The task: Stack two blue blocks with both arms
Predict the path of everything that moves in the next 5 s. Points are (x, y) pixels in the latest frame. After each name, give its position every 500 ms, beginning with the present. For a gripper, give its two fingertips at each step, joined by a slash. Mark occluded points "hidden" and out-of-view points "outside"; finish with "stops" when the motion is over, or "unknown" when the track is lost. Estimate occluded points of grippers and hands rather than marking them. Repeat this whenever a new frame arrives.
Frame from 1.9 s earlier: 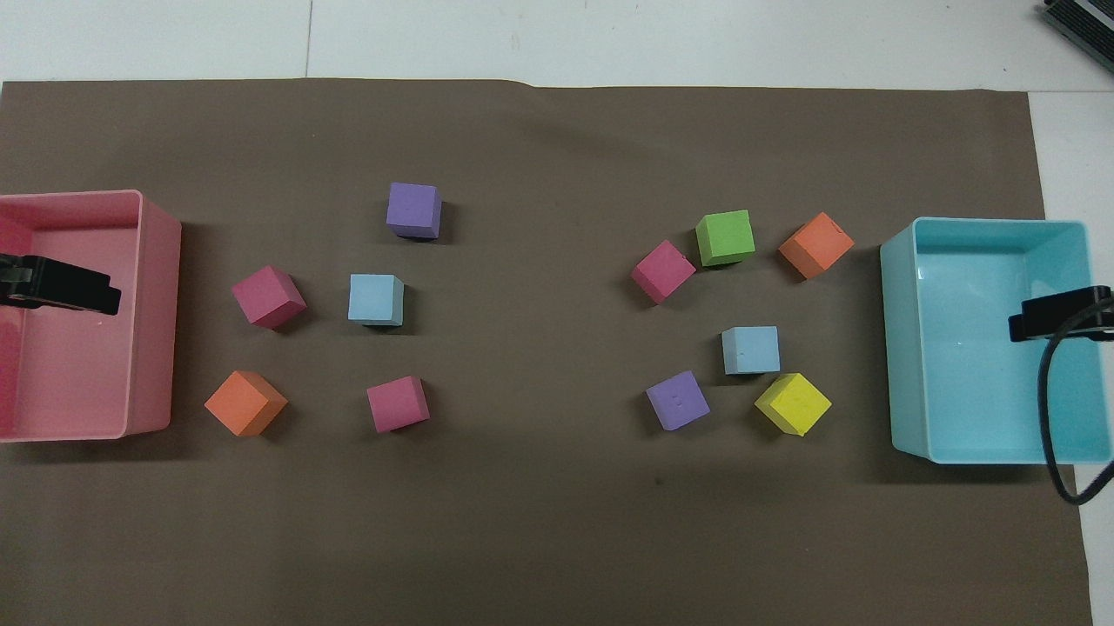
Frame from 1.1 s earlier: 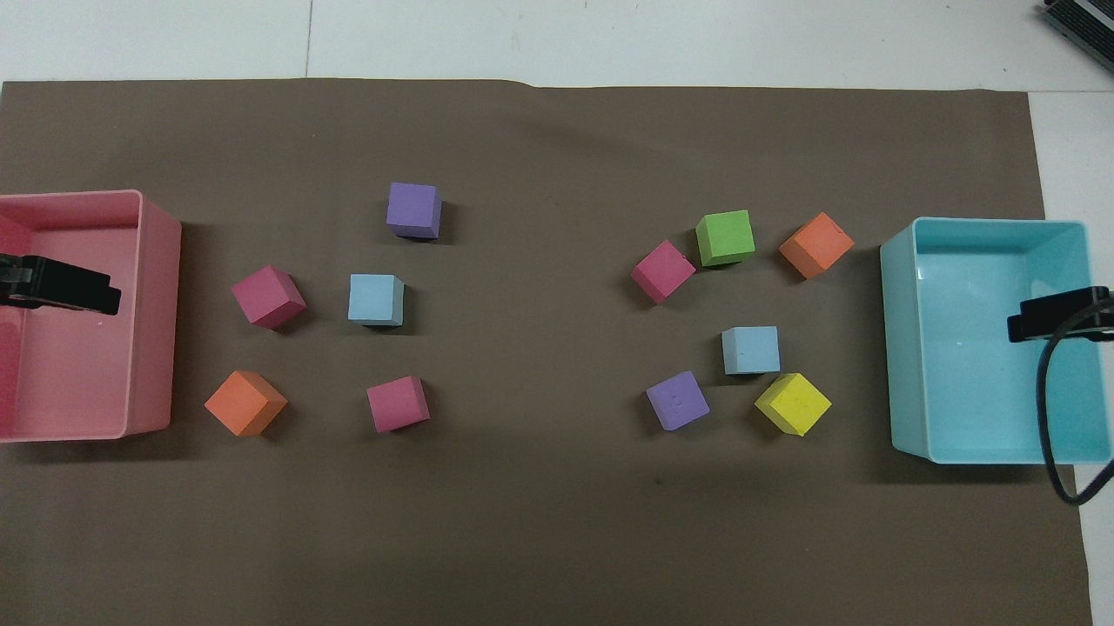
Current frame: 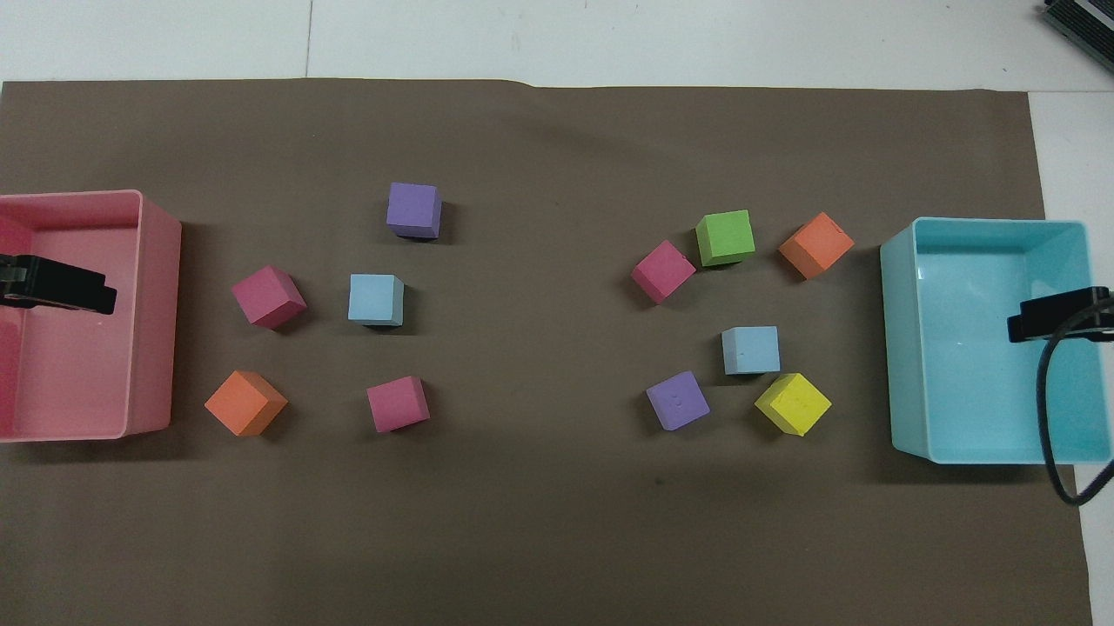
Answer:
robot's left gripper: (106, 300)/(3, 293) (109, 300)/(6, 293) (113, 300)/(9, 293) (125, 302)/(21, 292) (125, 296)/(21, 286) (126, 289)/(22, 279) (133, 287)/(31, 277) (138, 276)/(37, 265) stops
robot's right gripper: outside/(1017, 329) outside/(1016, 329) outside/(1014, 335) (1112, 348)/(1009, 346) (1029, 326)/(936, 329) (878, 310)/(799, 315) (811, 315)/(744, 318) (778, 330)/(716, 332) (776, 341)/(716, 343) (776, 347)/(716, 350) (766, 349)/(728, 350)

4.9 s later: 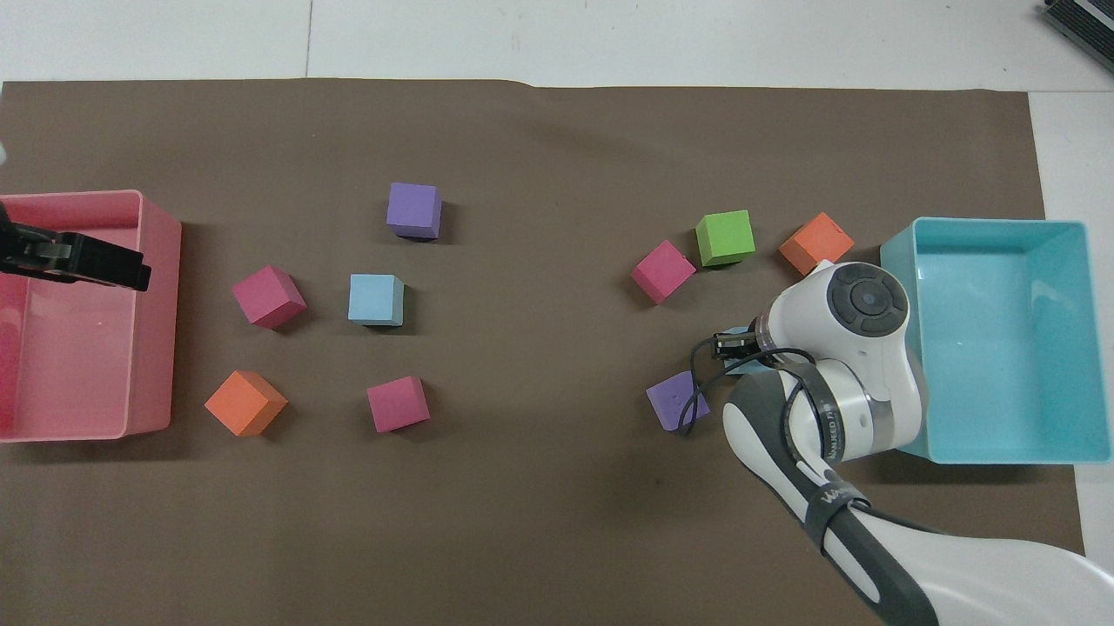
light blue block: (750, 349) (755, 337) (747, 312) (669, 309) (594, 312) (547, 323) (533, 333) (534, 340) (534, 343) hidden hidden
robot's left gripper: (141, 276)/(40, 266) (142, 277)/(41, 266) (143, 277)/(42, 266) (145, 277)/(44, 265) (145, 277)/(44, 265) (145, 276)/(44, 264) (145, 257)/(43, 245) (170, 252)/(70, 238) (220, 240)/(129, 226) (305, 256)/(228, 242) (356, 269)/(286, 260)
robot's right gripper: (769, 349)/(723, 351) (769, 337)/(731, 337) (769, 308)/(727, 308) (706, 306)/(663, 305) (602, 313)/(562, 310) (561, 322)/(522, 319) (551, 329)/(513, 326) (556, 331)/(518, 333) (558, 335)/(521, 338) (554, 343)/(515, 347) (563, 339)/(502, 345)

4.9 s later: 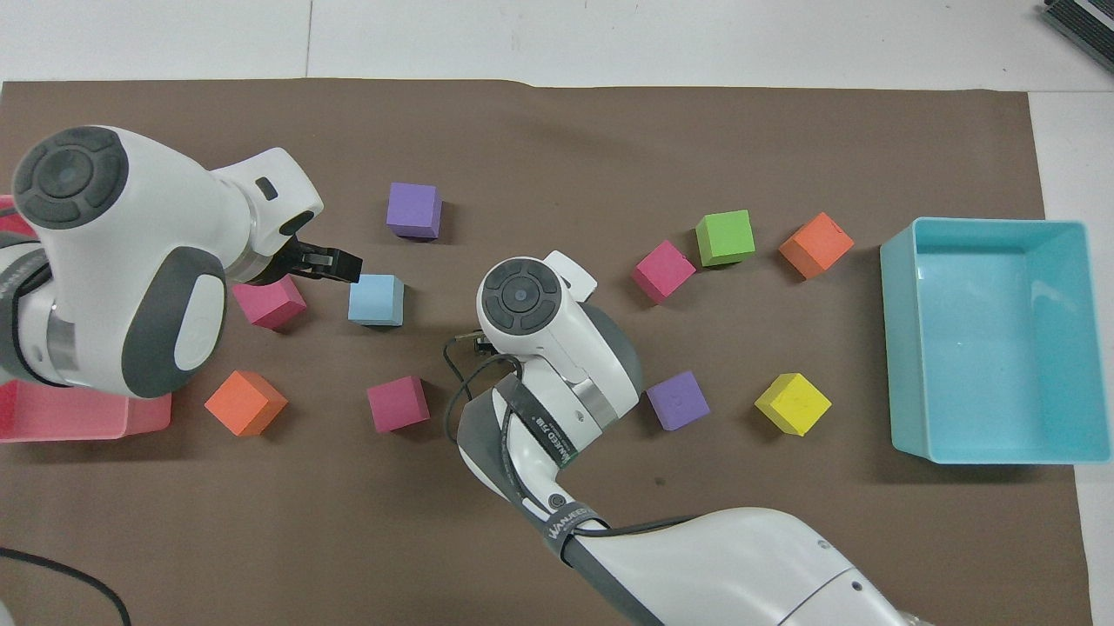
light blue block: (376, 299) (376, 299) (376, 299) (376, 299) (376, 299) (376, 299) (376, 299) (375, 298) (362, 288) (355, 278) (368, 278)
robot's left gripper: (347, 269)/(276, 258) (377, 270)/(312, 265) (389, 273)/(326, 269) (397, 285)/(336, 281) (403, 293)/(343, 288) (403, 299)/(343, 295) (394, 300)/(357, 297) (393, 298)/(356, 294) (379, 280)/(338, 277) (365, 273)/(321, 271) (425, 290)/(381, 289)
robot's right gripper: (564, 341)/(504, 347) (575, 330)/(508, 336) (649, 305)/(576, 306) (642, 308)/(578, 308) (613, 319)/(565, 318) (581, 330)/(577, 329) (584, 331)/(584, 331) (580, 336)/(579, 336) (582, 339)/(581, 339) stops

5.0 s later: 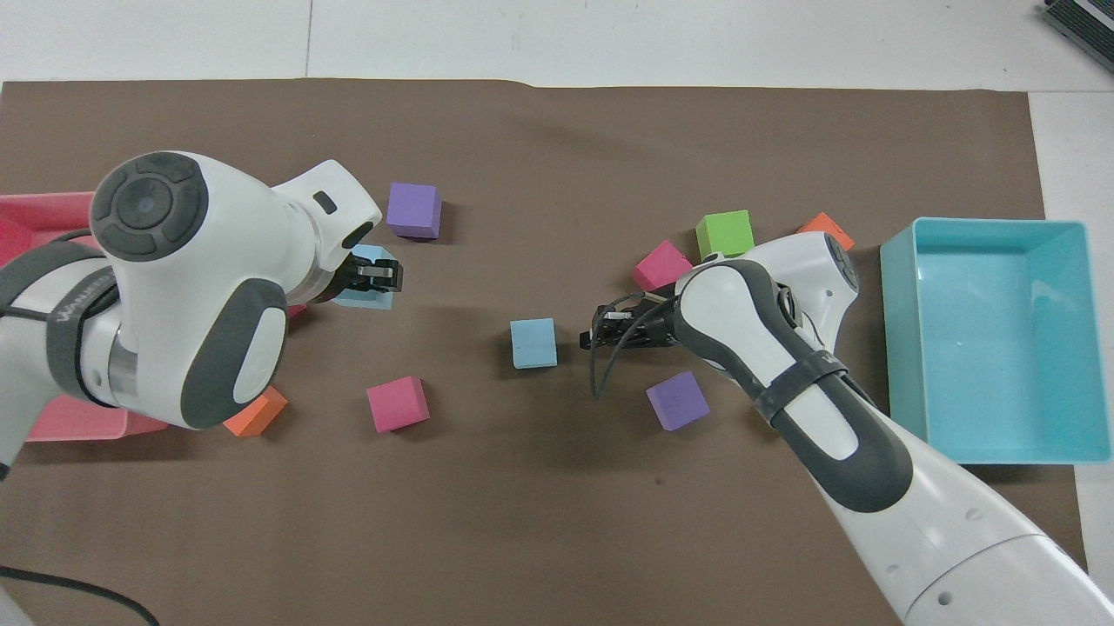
light blue block: (364, 277) (476, 313) (507, 316) (529, 318) hidden hidden hidden hidden hidden hidden hidden
robot's left gripper: (422, 289)/(378, 288) (501, 312)/(458, 314) (544, 310)/(502, 314) (552, 319)/(511, 322) (553, 326)/(513, 329) (552, 333)/(511, 335) stops

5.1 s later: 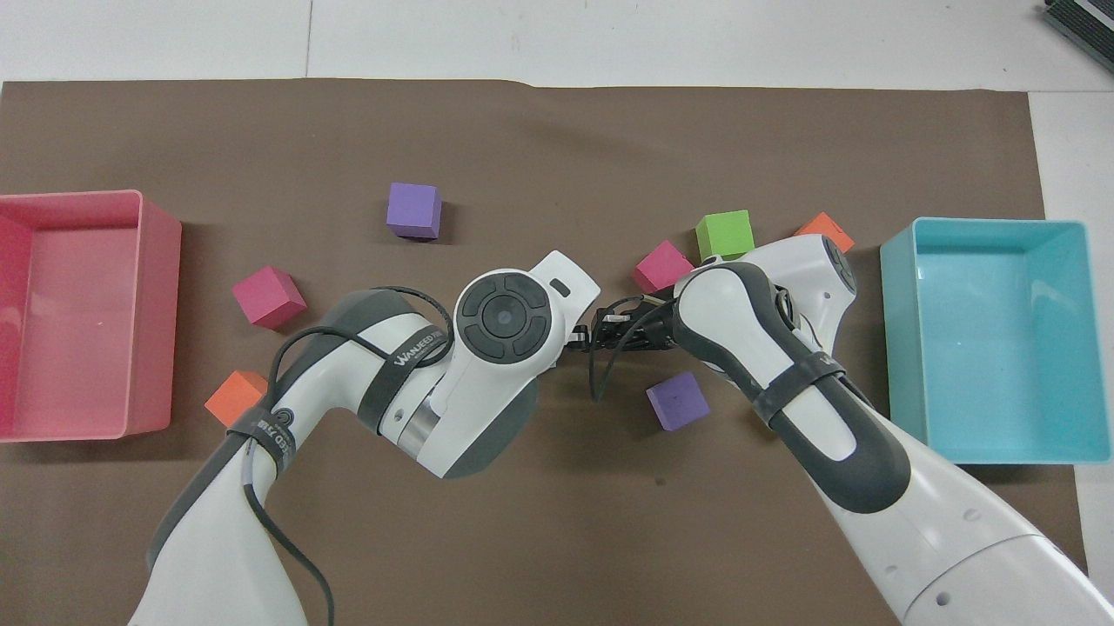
robot's left gripper: (557, 336)/(507, 341) (564, 334)/(498, 341) (540, 321)/(469, 327) (403, 304)/(323, 296) (245, 277)/(159, 262) (140, 288)/(43, 273) (131, 297)/(31, 281) (127, 297)/(26, 281) (122, 303)/(22, 289) (126, 288)/(26, 274) (132, 286)/(34, 272)
robot's right gripper: (583, 345)/(583, 345) (583, 345)/(583, 345) (583, 345)/(583, 345) (582, 343)/(582, 343) (599, 330)/(598, 330) (665, 305)/(625, 303) (744, 278)/(679, 286) (833, 251)/(760, 258) (950, 246)/(865, 246) (1039, 252)/(942, 251) outside/(1026, 286)

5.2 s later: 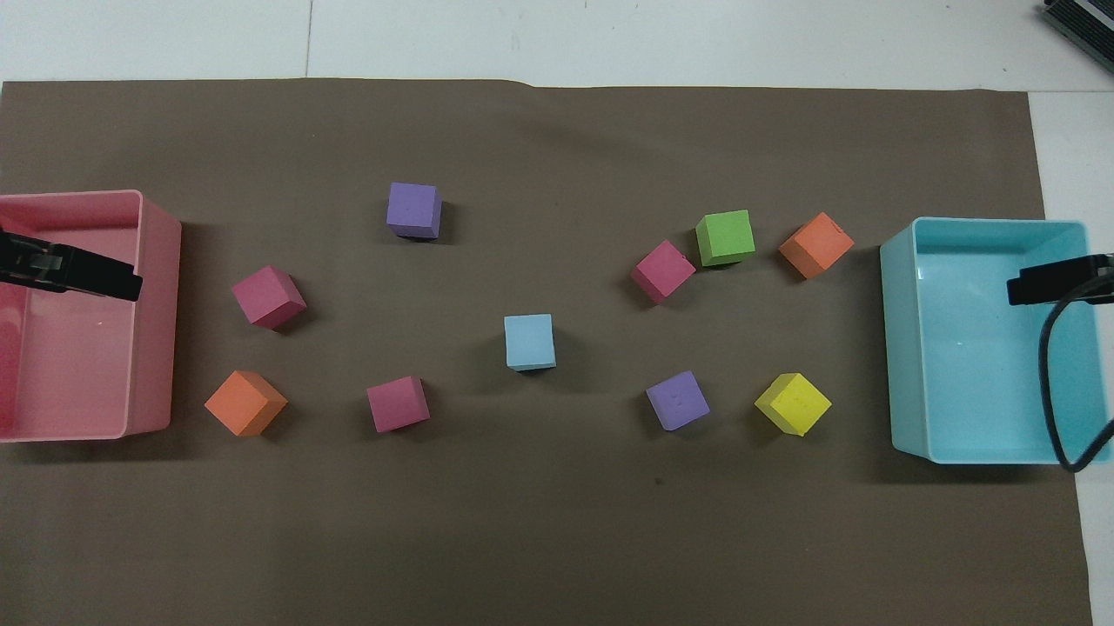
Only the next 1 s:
robot's right gripper: (1107, 290)/(1006, 297) (1101, 316)/(1001, 323) (1103, 320)/(1003, 327)

